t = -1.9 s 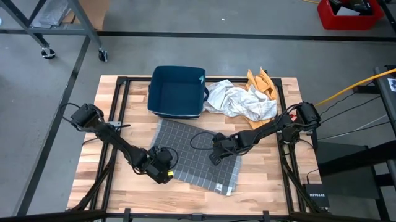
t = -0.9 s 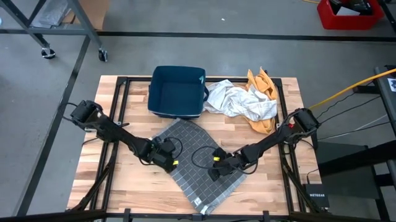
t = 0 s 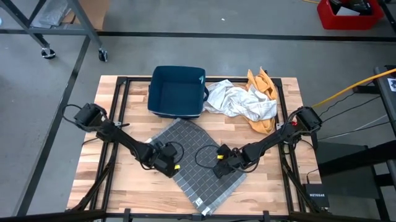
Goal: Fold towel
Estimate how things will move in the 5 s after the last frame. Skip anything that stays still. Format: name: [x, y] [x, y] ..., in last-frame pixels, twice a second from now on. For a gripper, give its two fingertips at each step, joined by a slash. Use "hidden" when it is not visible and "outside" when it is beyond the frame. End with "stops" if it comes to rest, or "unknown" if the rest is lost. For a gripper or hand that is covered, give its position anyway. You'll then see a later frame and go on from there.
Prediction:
robot's left gripper: [174, 158]/[174, 158] [177, 156]/[177, 156] [176, 157]/[178, 160] [181, 168]/[181, 176] [188, 185]/[186, 194] [195, 191]/[193, 200] [193, 196]/[189, 204] [194, 192]/[191, 199] [192, 197]/[188, 204] [194, 194]/[190, 201] [196, 191]/[192, 198]
robot's right gripper: [218, 165]/[218, 165] [216, 167]/[216, 167] [217, 176]/[219, 170] [225, 174]/[224, 167] [249, 167]/[248, 159] [258, 171]/[256, 164] [252, 175]/[250, 167] [248, 177]/[246, 169] [251, 172]/[249, 164] [251, 172]/[246, 166] [246, 172]/[242, 166]

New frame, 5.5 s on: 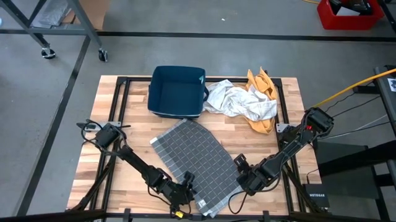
grey checked towel: [200, 166] [200, 166] [197, 170] [197, 168] [197, 168] [197, 167] [197, 167] [197, 167] [197, 167] [195, 169] [193, 172]
robot's left gripper: [198, 192]/[195, 196] [196, 194]/[196, 194] [192, 201]/[192, 201] [192, 199]/[192, 199] [191, 198]/[191, 198] [192, 196]/[192, 196] [192, 196]/[192, 196] [192, 196]/[192, 196] [192, 196]/[192, 196] [192, 200]/[192, 200] [193, 210]/[193, 210]
robot's right gripper: [243, 176]/[239, 169] [243, 181]/[242, 180] [244, 181]/[243, 180] [245, 181]/[242, 176] [246, 174]/[241, 169] [243, 180]/[239, 174] [244, 188]/[244, 181] [247, 188]/[248, 181] [243, 188]/[244, 181] [243, 187]/[243, 186] [243, 196]/[243, 196]

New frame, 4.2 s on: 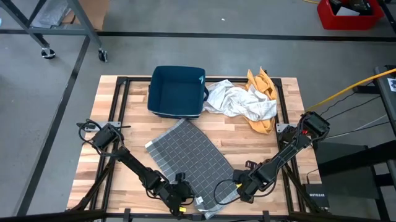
grey checked towel: [197, 167] [194, 170] [192, 173] [187, 174] [177, 172] [173, 171] [175, 173] [178, 175] stops
robot's left gripper: [192, 196]/[192, 196] [191, 203]/[191, 203] [195, 209]/[195, 209] [194, 203]/[194, 203] [188, 195]/[188, 195] [187, 196]/[187, 196] [191, 194]/[193, 198] [188, 207]/[189, 213] [196, 195]/[197, 202] [187, 189]/[186, 196] [154, 158]/[151, 164]
robot's right gripper: [243, 187]/[244, 182] [243, 192]/[243, 192] [240, 191]/[240, 191] [224, 171]/[224, 171] [207, 155]/[207, 155] [206, 153]/[206, 153] [211, 162]/[213, 157] [228, 175]/[231, 166] [217, 182]/[220, 173] [217, 191]/[222, 183] [214, 185]/[219, 177]

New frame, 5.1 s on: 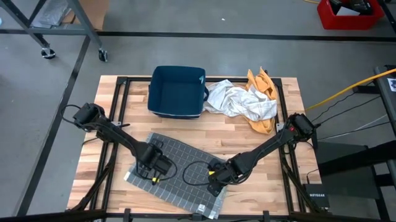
grey checked towel: [178, 175] [179, 175] [179, 176] [179, 176] [179, 176] [180, 177] [181, 177] [182, 175] [184, 165] [184, 170] [185, 179]
robot's left gripper: [153, 156]/[150, 162] [148, 151]/[144, 156] [151, 152]/[148, 158] [150, 152]/[146, 157] [153, 153]/[149, 158] [151, 155]/[149, 159] [148, 155]/[148, 155] [148, 150]/[148, 151] [151, 142]/[151, 142] [150, 144]/[150, 144] [140, 168]/[140, 168]
robot's right gripper: [213, 185]/[219, 178] [215, 194]/[221, 187] [215, 194]/[222, 187] [218, 188]/[224, 180] [222, 192]/[227, 184] [224, 192]/[228, 186] [227, 191]/[227, 190] [229, 185]/[229, 185] [231, 176]/[232, 176] [225, 183]/[226, 182] [222, 197]/[222, 197]

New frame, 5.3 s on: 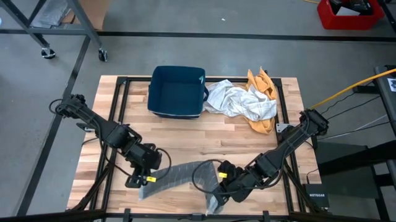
grey checked towel: [187, 181] [191, 181] [196, 181] [201, 181] [203, 181] [199, 180] [193, 176] [186, 172] [183, 171] [183, 170] [181, 168]
robot's left gripper: [151, 176]/[151, 176] [159, 177]/[159, 177] [175, 188]/[175, 188] [179, 181]/[179, 181] [181, 179]/[181, 179] [174, 168]/[174, 173] [166, 153]/[165, 159] [149, 143]/[149, 150] [144, 145]/[143, 152] stops
robot's right gripper: [217, 192]/[217, 192] [215, 190]/[215, 190] [218, 192]/[218, 192] [219, 191]/[219, 191] [220, 192]/[220, 192] [218, 190]/[218, 190] [209, 178]/[209, 178] [190, 169]/[190, 169] [181, 169]/[181, 169] [176, 168]/[177, 168] [169, 163]/[171, 162]

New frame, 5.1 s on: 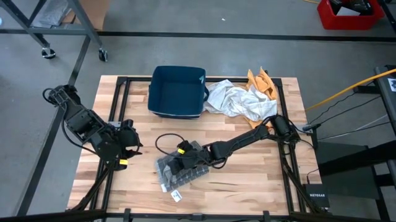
grey checked towel: [180, 168] [180, 168] [180, 168] [180, 168] [180, 168] [180, 168] [180, 167] [175, 163] [161, 152] [148, 145] [144, 141]
robot's left gripper: [143, 146]/[143, 153] [143, 146]/[143, 153] [143, 146]/[143, 153] [147, 151]/[148, 158] [170, 163]/[171, 169] [185, 158]/[187, 164] [188, 155]/[190, 159] [174, 145]/[178, 150] [156, 137]/[159, 141] [141, 129]/[145, 133] [138, 124]/[142, 127]
robot's right gripper: [168, 164]/[170, 163] [166, 168]/[172, 165] [165, 166]/[170, 160] [175, 164]/[179, 155] [194, 161]/[196, 150] [223, 153]/[226, 142] [233, 162]/[235, 151] [235, 162]/[237, 151] [238, 160]/[240, 149] stops

